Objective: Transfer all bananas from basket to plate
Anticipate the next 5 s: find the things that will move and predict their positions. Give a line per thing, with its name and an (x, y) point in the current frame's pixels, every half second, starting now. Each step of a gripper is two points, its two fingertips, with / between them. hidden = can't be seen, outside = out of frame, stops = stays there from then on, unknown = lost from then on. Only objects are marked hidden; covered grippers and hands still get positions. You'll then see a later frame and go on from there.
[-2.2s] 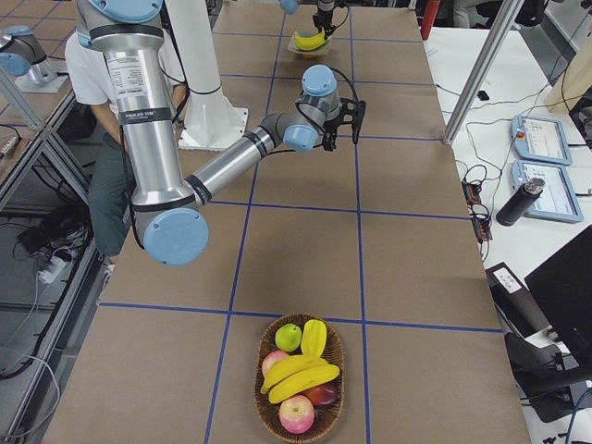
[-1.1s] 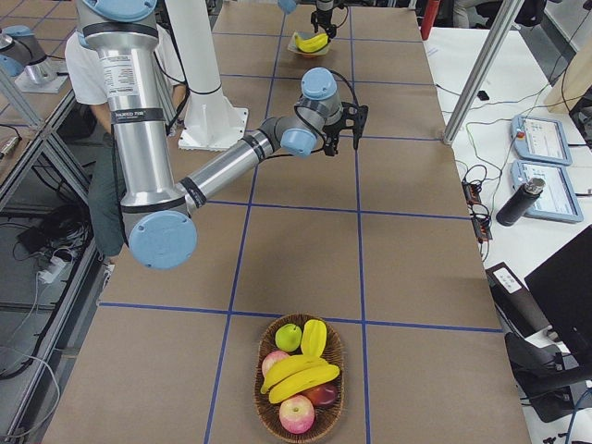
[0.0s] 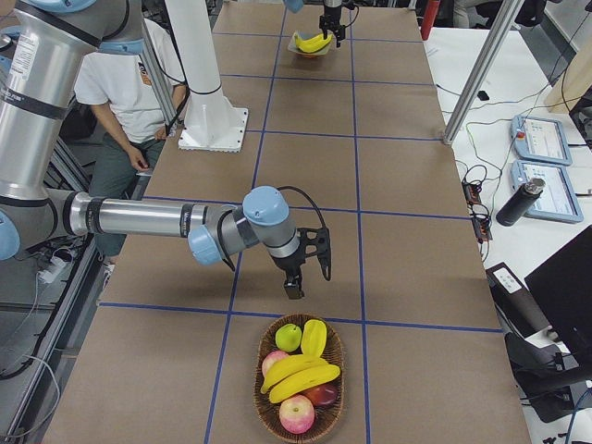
curved yellow banana: (290, 368) (290, 368) (290, 368) (291, 367) (293, 364) (311, 339) (333, 278) (347, 192) (349, 136) (338, 106) (334, 89)
robot's left gripper: (325, 40)/(337, 47) (326, 40)/(338, 47) (324, 41)/(336, 48) (325, 41)/(337, 48) (325, 41)/(337, 48) (325, 41)/(338, 47) (334, 44)/(346, 50) (343, 54)/(359, 54) (347, 65)/(366, 63) (345, 75)/(363, 72) (339, 80)/(357, 77)
robot's right gripper: (303, 262)/(302, 292) (293, 318)/(299, 349) (290, 340)/(299, 369) (286, 352)/(293, 371) (285, 355)/(291, 370) (296, 342)/(302, 356) (332, 268)/(337, 283) (349, 181)/(350, 194) (338, 119)/(338, 131) (324, 92)/(324, 103) (324, 78)/(324, 89)

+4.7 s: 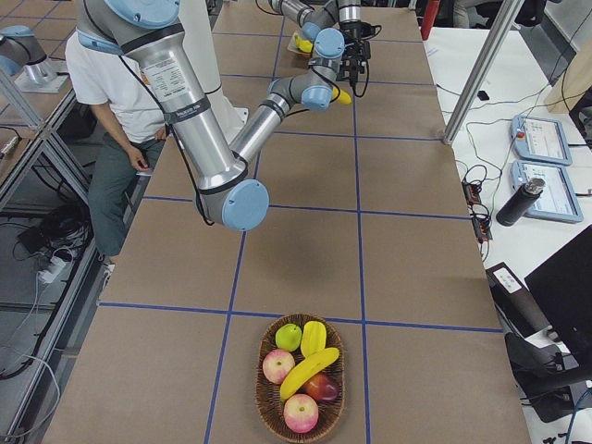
curved yellow banana: (333, 93) (336, 86) (338, 78) (338, 75) (337, 75) (333, 71) (321, 59) (310, 47) (309, 42) (311, 39) (313, 37)
robot's left gripper: (343, 77)/(361, 74) (337, 82)/(354, 79) (336, 82)/(352, 80) (340, 83)/(349, 81) (340, 83)/(348, 81) (342, 75)/(350, 73) (336, 58)/(342, 58) (319, 49)/(324, 53) (317, 43)/(321, 48) (316, 37)/(319, 42) (322, 35)/(326, 41)
robot's right gripper: (323, 85)/(322, 96) (327, 74)/(327, 86) (328, 69)/(328, 81) (324, 67)/(324, 79) (324, 64)/(324, 78) (331, 68)/(331, 93) (337, 91)/(337, 117) (344, 113)/(343, 138) (345, 120)/(345, 146) stops

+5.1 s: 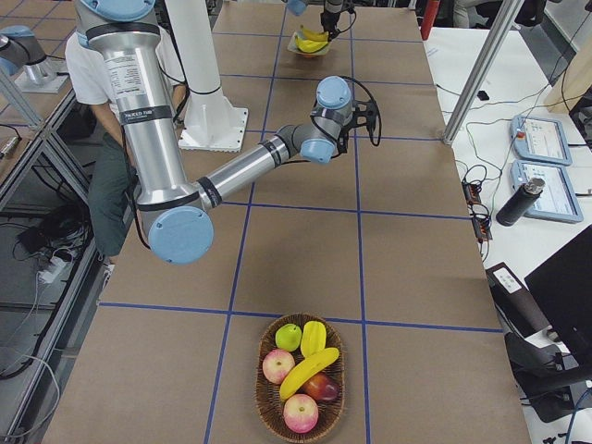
robot's left gripper: (324, 35)/(328, 41) (326, 38)/(330, 43) (324, 37)/(328, 42) (324, 37)/(328, 43) (322, 36)/(328, 43) (322, 34)/(331, 45) (329, 37)/(338, 46) (332, 38)/(342, 46) stops
robot's right gripper: (346, 120)/(345, 146) (345, 118)/(344, 144) (344, 117)/(344, 143) (344, 117)/(343, 143) (343, 118)/(342, 144) (345, 134)/(343, 161) (336, 198)/(334, 228) (318, 273)/(323, 305) (308, 320)/(323, 349) (316, 341)/(336, 371) (312, 350)/(330, 381)

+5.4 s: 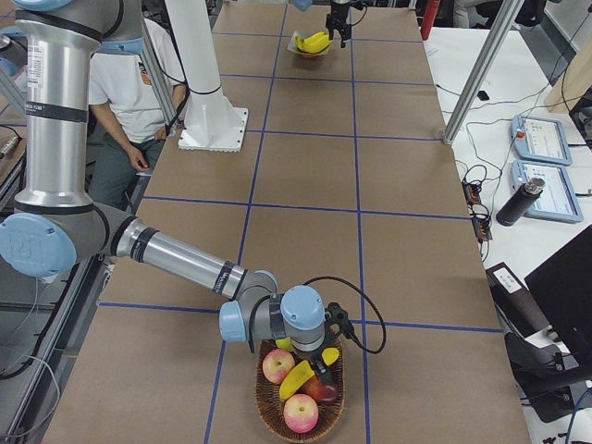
long yellow banana: (307, 370) (307, 370) (309, 369) (311, 368) (319, 339) (339, 269) (343, 198) (330, 130) (327, 110) (327, 97) (329, 86)
robot's left gripper: (330, 40)/(342, 48) (331, 40)/(342, 48) (331, 40)/(342, 48) (331, 40)/(342, 47) (332, 40)/(343, 47) (334, 41)/(346, 47) (344, 51)/(357, 52) (348, 62)/(364, 59) (341, 72)/(356, 69) stops
robot's right gripper: (304, 345)/(321, 375) (303, 346)/(320, 372) (300, 352)/(318, 376) (303, 361)/(312, 374) (316, 351)/(326, 364) (346, 274)/(355, 286) (346, 186)/(350, 198) (331, 123)/(333, 133) (323, 101)/(325, 111) (324, 83)/(327, 93) (334, 73)/(336, 83)

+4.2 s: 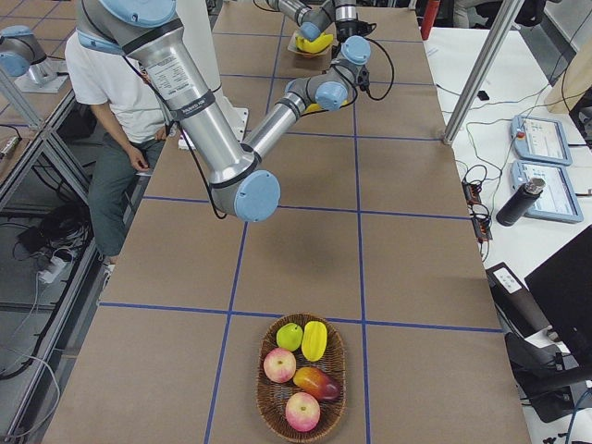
long yellow banana: (326, 105) (328, 94) (330, 83) (331, 76) (331, 72) (330, 71) (330, 67) (330, 62) (330, 57) (322, 49) (314, 42)
robot's left gripper: (340, 74)/(355, 71) (338, 75)/(354, 71) (337, 74)/(353, 69) (337, 73)/(353, 69) (338, 74)/(353, 69) (341, 75)/(352, 71) (342, 74)/(350, 72) (343, 71)/(351, 69) (342, 54)/(349, 53) (327, 41)/(333, 44) (319, 34)/(325, 40)
robot's right gripper: (322, 96)/(324, 106) (328, 78)/(330, 88) (335, 72)/(337, 82) (335, 69)/(336, 80) (333, 67)/(334, 78) (331, 65)/(332, 76) (331, 65)/(332, 77) (335, 75)/(337, 100) (344, 104)/(345, 130) (347, 136)/(348, 163) (347, 147)/(348, 174)

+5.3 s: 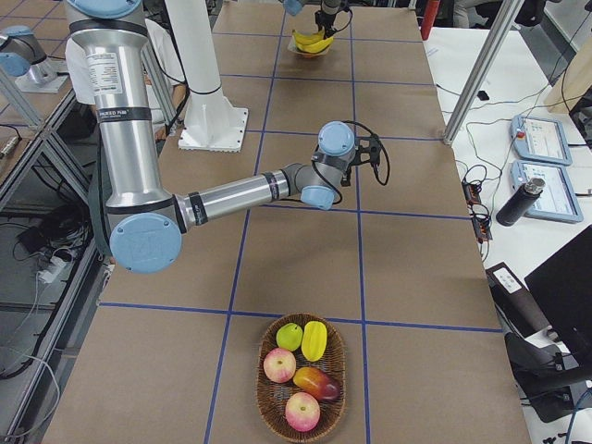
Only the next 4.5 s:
robot's left gripper: (319, 33)/(324, 39) (321, 33)/(326, 39) (330, 37)/(335, 43) (330, 36)/(335, 41) (329, 35)/(334, 41) (327, 35)/(333, 41) (326, 36)/(331, 41) (323, 31)/(334, 43) (328, 27)/(338, 38) (337, 17)/(343, 28)
robot's right gripper: (346, 150)/(348, 177) (345, 149)/(347, 176) (343, 149)/(345, 176) (343, 149)/(344, 176) (342, 150)/(343, 177) (341, 150)/(343, 177) (341, 150)/(342, 177) (341, 150)/(342, 178) (351, 163)/(351, 192) (363, 207)/(363, 237)

